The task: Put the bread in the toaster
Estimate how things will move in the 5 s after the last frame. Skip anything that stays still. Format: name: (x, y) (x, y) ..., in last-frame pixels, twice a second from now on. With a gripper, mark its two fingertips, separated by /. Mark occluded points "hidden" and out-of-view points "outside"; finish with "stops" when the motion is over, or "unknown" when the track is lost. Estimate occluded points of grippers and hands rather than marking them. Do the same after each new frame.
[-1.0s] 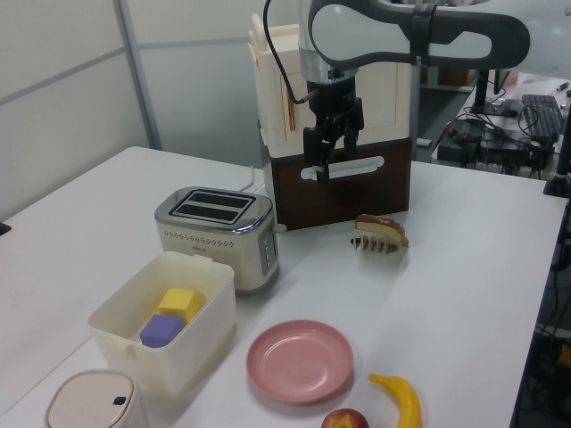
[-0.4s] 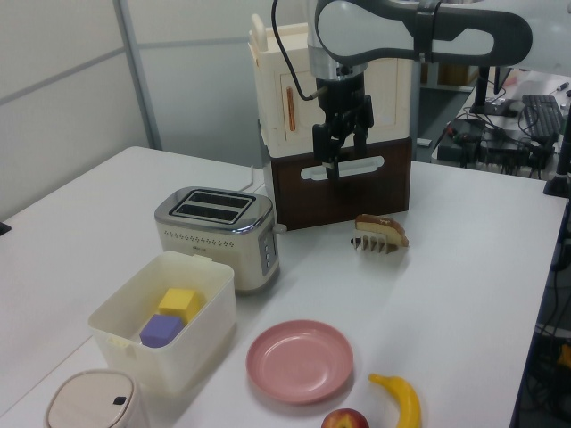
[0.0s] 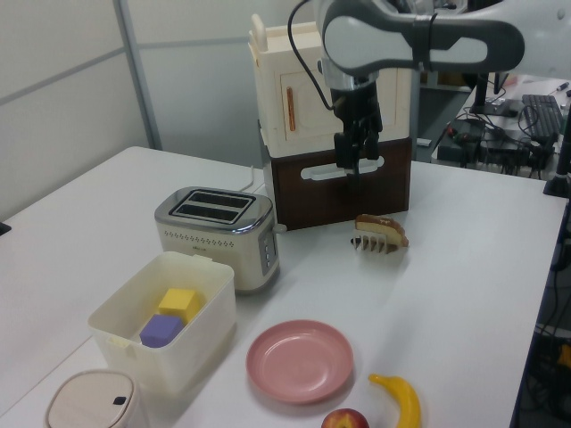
slice of bread: (381, 233) (381, 233) (381, 233) (381, 231) (381, 227) (372, 212) (349, 193) (306, 171) (250, 149) (218, 170) (216, 189)
gripper: (372, 160)/(355, 183) (378, 184)/(365, 210) (389, 204)/(380, 225) (388, 214)/(383, 227) (384, 207)/(381, 214) (377, 194)/(375, 198) (355, 174)/(352, 177) (318, 150)/(315, 153) (261, 127)/(257, 130) (232, 153)/(229, 156) (230, 173)/(227, 176)

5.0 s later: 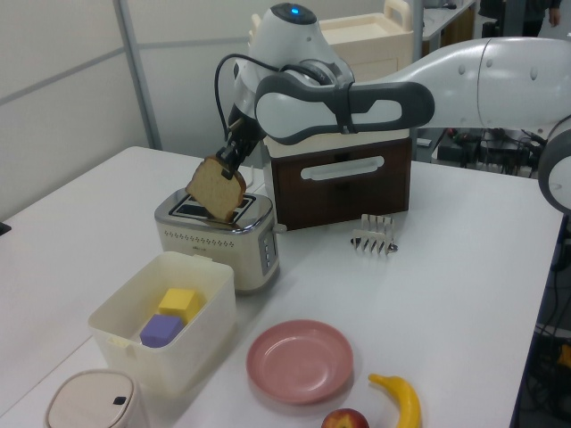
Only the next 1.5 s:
slice of bread: (216, 189) (217, 196) (211, 210) (207, 217)
gripper: (230, 173)/(227, 175) (232, 183)/(227, 187) (243, 174)/(222, 197) (273, 197)/(252, 223)

